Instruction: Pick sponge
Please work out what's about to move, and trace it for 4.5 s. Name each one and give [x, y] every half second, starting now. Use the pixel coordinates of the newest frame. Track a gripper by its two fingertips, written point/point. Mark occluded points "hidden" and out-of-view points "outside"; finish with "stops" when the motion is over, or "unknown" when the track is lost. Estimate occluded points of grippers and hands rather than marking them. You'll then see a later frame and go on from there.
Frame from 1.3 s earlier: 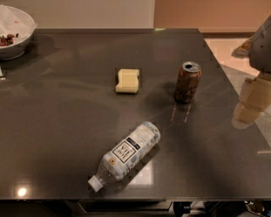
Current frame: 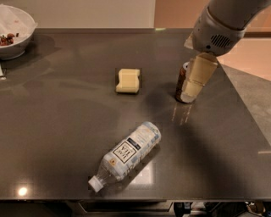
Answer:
yellow sponge: [128, 81] [128, 81] [128, 81] [128, 81] [128, 81] [128, 81] [125, 82] [126, 81] [125, 74] [124, 68]
robot gripper: [186, 100]/[186, 44] [156, 95]/[163, 47] [134, 97]/[147, 55] [121, 102]/[138, 67] [118, 104]/[139, 75] [118, 103]/[140, 79] [125, 96]/[134, 85] [127, 94]/[135, 83] [128, 89]/[136, 78] [128, 84]/[136, 73]

